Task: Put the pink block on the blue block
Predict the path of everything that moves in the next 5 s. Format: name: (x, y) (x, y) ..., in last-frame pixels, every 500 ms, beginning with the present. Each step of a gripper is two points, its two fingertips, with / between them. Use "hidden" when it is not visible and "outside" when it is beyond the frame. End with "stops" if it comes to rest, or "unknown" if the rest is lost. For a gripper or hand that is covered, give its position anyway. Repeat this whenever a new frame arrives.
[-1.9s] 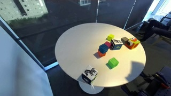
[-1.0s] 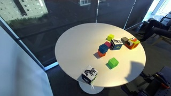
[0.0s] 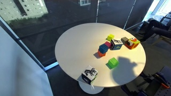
gripper: outside (169, 16)/(159, 18) (155, 18)/(144, 20) (142, 23)/(131, 25) (137, 25)/(126, 27) (137, 25)/(126, 28) (135, 27)/(125, 29) (126, 31)/(117, 34) (119, 34)/(111, 37) (116, 36)/(107, 38) (113, 38)/(105, 41)

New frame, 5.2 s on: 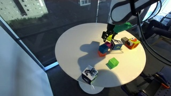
gripper: (112, 39)/(105, 42) (112, 40)/(104, 43) (112, 41)/(104, 44) (112, 42)/(104, 45) (113, 42)/(105, 45) (114, 41)/(107, 44) (114, 41)/(107, 44) (113, 41)/(106, 45) (113, 43)/(106, 46) (112, 44)/(108, 47) (111, 42)/(107, 45)

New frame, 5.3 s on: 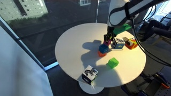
pink block: (107, 42) (107, 40) (107, 38) (107, 36) (106, 37) (107, 40) (106, 42) (106, 43) stops
gripper: (112, 41)/(107, 43) (113, 39)/(108, 41) (113, 36)/(109, 38) (113, 34)/(107, 36) (112, 36)/(107, 38) (113, 38)/(108, 41) (112, 40)/(107, 43) (111, 41)/(106, 44) stops

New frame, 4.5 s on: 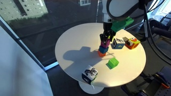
gripper: (111, 41)/(106, 44) (111, 42)/(106, 45) (112, 42)/(107, 45) (113, 41)/(105, 46) (114, 40)/(106, 45) (116, 37)/(107, 42) (122, 35)/(113, 39) (131, 33)/(122, 37) (140, 28)/(131, 32) (145, 25)/(135, 29) (145, 27)/(135, 30)

